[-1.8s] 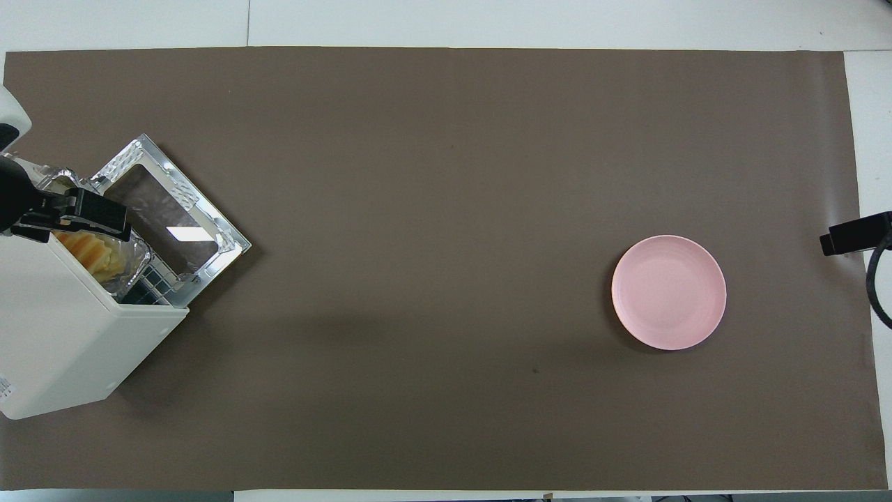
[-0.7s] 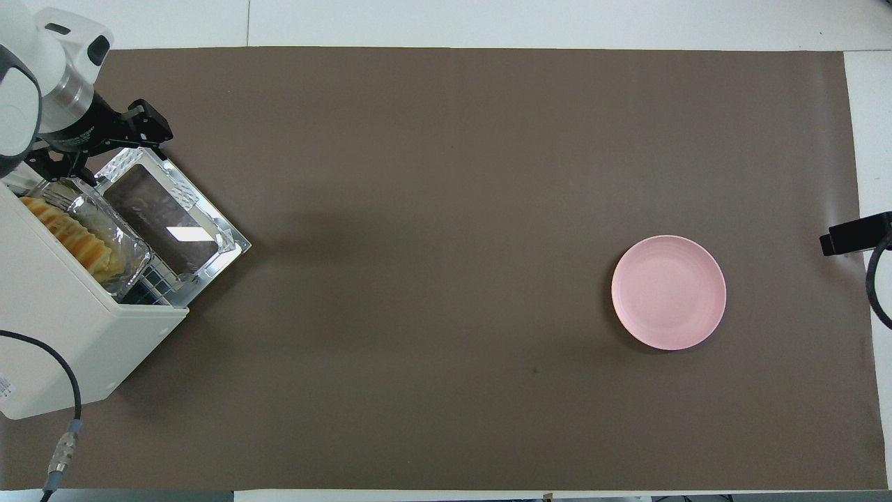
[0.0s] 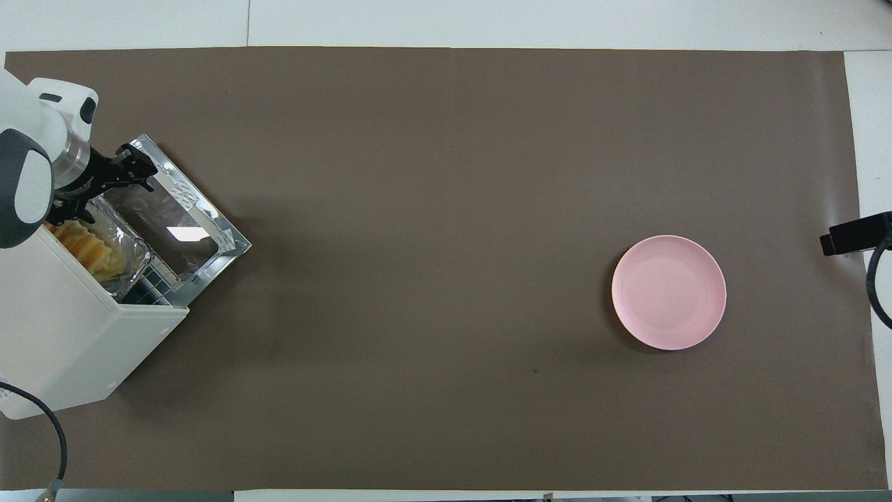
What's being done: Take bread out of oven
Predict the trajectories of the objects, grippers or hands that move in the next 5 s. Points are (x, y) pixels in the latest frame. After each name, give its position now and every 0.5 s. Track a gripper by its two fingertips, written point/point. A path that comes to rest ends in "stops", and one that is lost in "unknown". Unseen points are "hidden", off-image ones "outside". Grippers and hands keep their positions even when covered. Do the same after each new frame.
aluminium foil tray: (86, 234) (87, 234) (93, 231) (148, 219) (298, 203) (410, 220) (454, 238) stops
golden ridged bread: (74, 236) (75, 235) (80, 230) (96, 213) hidden (396, 201) (442, 216) stops
robot's left gripper: (148, 185)/(94, 215) (149, 201)/(113, 223) (116, 213)/(115, 213) (202, 165)/(201, 165) (389, 211)/(388, 211) (476, 237)/(475, 237) (495, 225)/(458, 226) (323, 147)/(262, 165) (161, 194)/(87, 210) (118, 235)/(40, 250) (119, 239)/(42, 250)
robot's right gripper: outside/(830, 245) outside/(830, 245) outside/(830, 245) outside/(830, 245) outside/(830, 245) outside/(832, 245) outside/(830, 245) (772, 226)/(695, 228) (600, 215)/(539, 210) (524, 221)/(473, 214) (524, 217)/(475, 209)

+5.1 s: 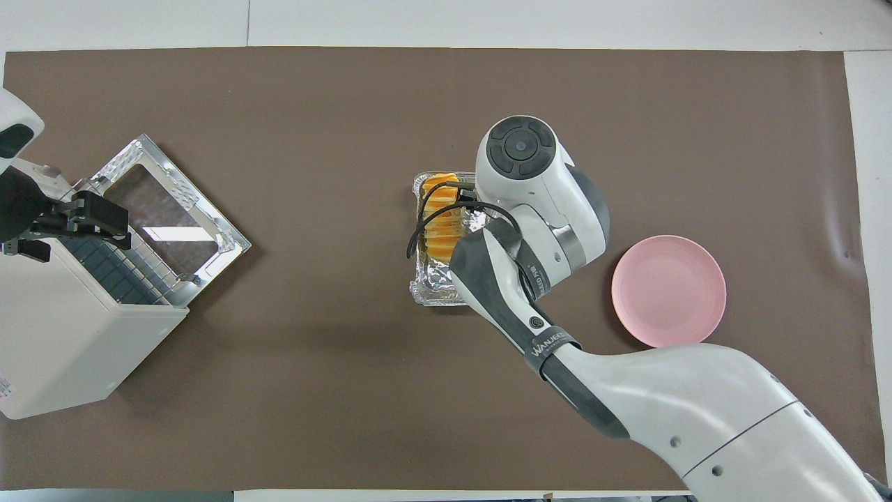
aluminium foil tray: (454, 238) (454, 238) (464, 225) (496, 195) (615, 147) (630, 141) (631, 141) (631, 141) (633, 140) (637, 139) (639, 137)
golden ridged bread: (442, 216) (442, 216) (454, 203) (488, 173) (599, 128) (611, 124) (612, 124) (612, 124) (613, 124) stops
robot's right gripper: (523, 218)/(474, 211) (502, 220)/(482, 217) (494, 213)/(493, 213) (596, 145)/(595, 145) (652, 125)/(652, 125) (659, 118)/(657, 118) (694, 113)/(650, 121) (649, 110)/(599, 123) (642, 120)/(596, 133) (659, 116)/(610, 128) (653, 118)/(605, 130)

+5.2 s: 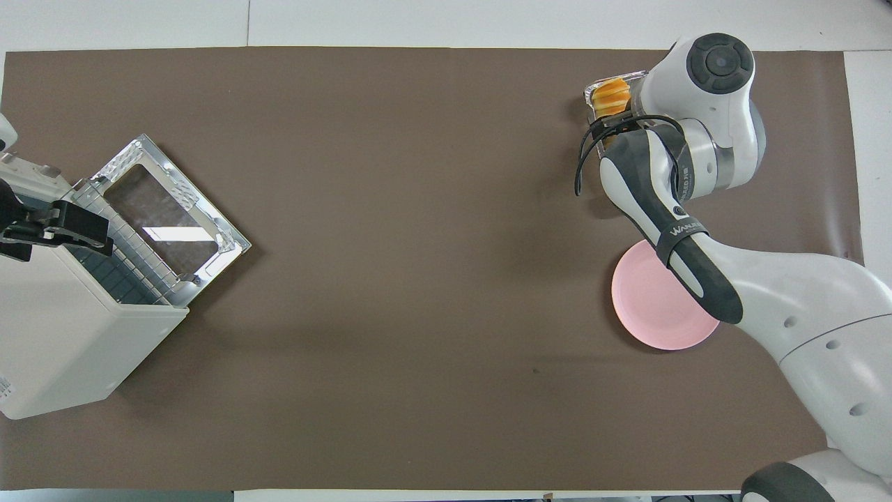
golden ridged bread: (619, 121) (625, 121) (639, 126) (674, 181) (678, 279) (670, 298) stops
robot's right gripper: (650, 120)/(604, 132) (633, 125)/(621, 128) (661, 128)/(656, 129) (692, 200)/(686, 201) (681, 291)/(676, 291) (674, 308)/(669, 308) (693, 307)/(660, 311) (749, 269)/(690, 279) (782, 249)/(718, 263) (829, 247)/(756, 266) (880, 234)/(802, 250)

